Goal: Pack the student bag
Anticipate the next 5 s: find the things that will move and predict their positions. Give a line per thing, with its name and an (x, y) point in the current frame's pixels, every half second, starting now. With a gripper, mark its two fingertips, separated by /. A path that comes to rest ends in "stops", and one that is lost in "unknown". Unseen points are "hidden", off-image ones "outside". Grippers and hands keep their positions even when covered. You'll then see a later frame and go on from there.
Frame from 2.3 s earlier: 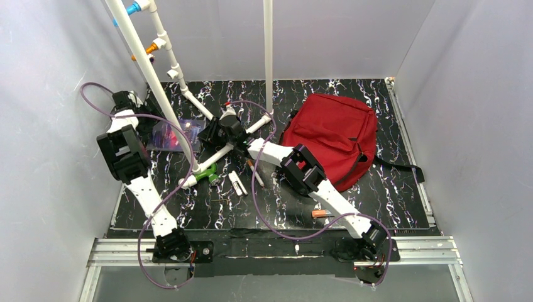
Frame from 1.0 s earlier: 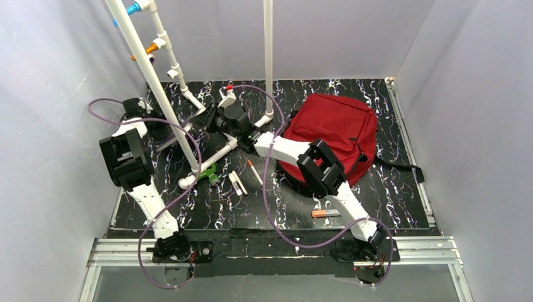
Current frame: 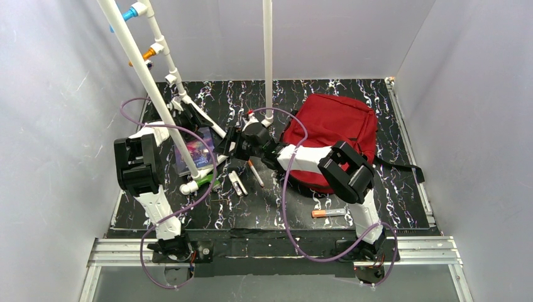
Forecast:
purple book: (194, 152) (194, 152) (193, 152) (190, 151) (186, 149) (184, 147) (183, 146) (183, 144) (182, 141) (200, 137) (204, 130)
left gripper: (201, 125)/(185, 133) (201, 125)/(185, 133) (201, 125)/(185, 133) (201, 125)/(185, 133) (184, 124)/(170, 140) (168, 129)/(158, 148) (165, 134)/(158, 151) (165, 135)/(158, 152) (164, 135)/(157, 153) (183, 131)/(172, 153) (179, 124)/(166, 146)
right gripper: (220, 146)/(223, 154) (218, 149)/(221, 158) (215, 152)/(219, 163) (212, 150)/(217, 162) (208, 139)/(210, 154) (201, 136)/(203, 149) (198, 136)/(202, 149) (197, 134)/(203, 145) (197, 132)/(203, 142) (203, 136)/(208, 145) (213, 131)/(217, 136)

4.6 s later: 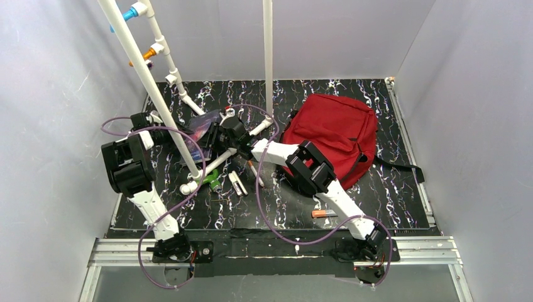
purple book: (202, 136) (208, 128) (249, 111) (284, 125) (313, 124) (346, 126) (397, 138) (401, 141) (385, 155) (365, 172) (313, 205)
white pipe frame with taps: (188, 101) (188, 101) (189, 101) (195, 102) (198, 102) stops
left gripper: (185, 130)/(174, 154) (175, 122)/(162, 143) (147, 102)/(136, 121) (159, 72)/(157, 100) (237, 84)/(239, 116) (299, 114)/(306, 141) (306, 184)/(302, 194) (306, 195)/(298, 205) (306, 167)/(299, 173) (304, 142)/(299, 146) (311, 128)/(305, 132)
right gripper: (203, 137)/(208, 145) (217, 128)/(221, 133) (248, 112)/(253, 113) (284, 130)/(290, 128) (311, 135)/(317, 134) (341, 143)/(347, 143) (386, 156)/(391, 160) (388, 159)/(394, 162) (378, 169)/(384, 172) (363, 181)/(368, 184) (317, 211)/(320, 216)

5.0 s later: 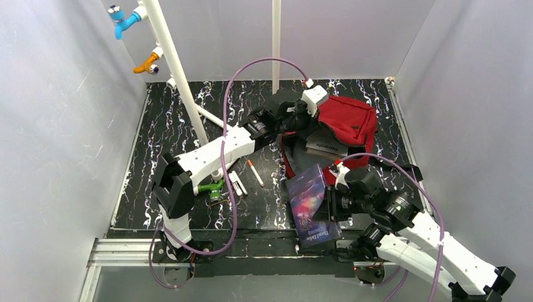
purple book: (312, 205) (316, 189) (320, 174) (324, 175) (322, 175) (320, 173) (317, 169) (316, 168) (317, 163) (317, 152) (314, 147)
left gripper: (311, 128)/(306, 132) (311, 133)/(306, 137) (311, 138)/(306, 143) (311, 140)/(306, 144) (311, 140)/(306, 145) (311, 141)/(306, 145) (310, 142)/(305, 146) (310, 142)/(305, 146) (309, 142)/(304, 146) (306, 142)/(301, 146) (305, 144)/(300, 148)
right gripper: (316, 212)/(319, 217) (323, 192)/(327, 197) (330, 172)/(334, 177) (336, 176)/(341, 188) (337, 192)/(334, 204) (331, 193)/(336, 202) (335, 176)/(340, 186) (330, 184)/(330, 194) (328, 188)/(324, 197) (331, 172)/(329, 178) (328, 163)/(328, 170)

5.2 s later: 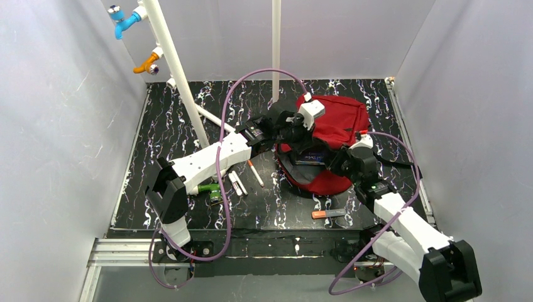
left gripper: (305, 145)/(300, 148) (304, 145)/(299, 149) (298, 149)/(293, 151) (295, 150)/(290, 153) (295, 151)/(290, 154) (296, 153)/(291, 155) (302, 157)/(293, 158) (311, 164)/(296, 161) (320, 155)/(308, 155) (330, 145)/(322, 149) (329, 145)/(322, 152)
right gripper: (326, 159)/(327, 167) (316, 166)/(317, 173) (316, 153)/(317, 161) (342, 147)/(337, 164) (347, 137)/(345, 150) (349, 134)/(351, 142) (351, 135)/(355, 140) (354, 139)/(358, 144) (344, 151)/(348, 156) (332, 165)/(337, 169) (327, 170)/(332, 174)

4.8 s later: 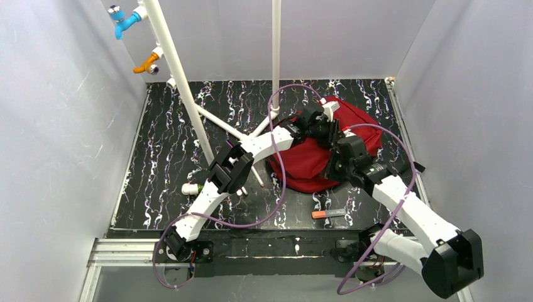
left gripper: (336, 138)/(330, 145) (319, 154)/(311, 162) (301, 170)/(292, 180) (292, 178)/(282, 188) (306, 166)/(294, 175) (317, 161)/(303, 169) (314, 186)/(298, 191) (318, 192)/(299, 197) (325, 188)/(310, 191) (332, 183)/(321, 186) (334, 181)/(326, 184)
right gripper: (326, 173)/(331, 177) (330, 166)/(334, 169) (334, 159)/(338, 162) (337, 153)/(341, 157) (337, 153)/(341, 156) (337, 153)/(341, 156) (336, 157)/(340, 160) (331, 165)/(337, 169) (336, 162)/(345, 168) (340, 160)/(352, 167) (340, 162)/(352, 169)

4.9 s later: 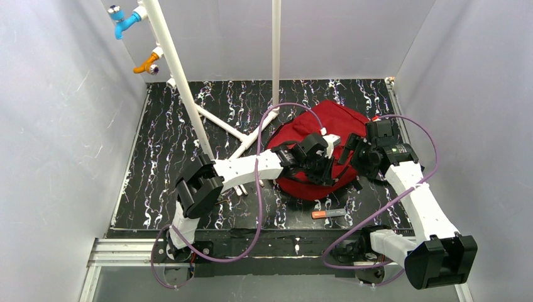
left gripper: (334, 181)/(326, 184) (332, 182)/(325, 184) (329, 182)/(322, 182) (326, 179)/(316, 178) (328, 180)/(315, 178) (333, 179)/(319, 177) (336, 178)/(323, 176) (336, 178)/(322, 176) (336, 178)/(322, 175) (336, 179)/(323, 179) (336, 179)/(323, 180)
right gripper: (341, 160)/(353, 168) (338, 172)/(347, 178) (338, 178)/(344, 184) (340, 175)/(345, 180) stops

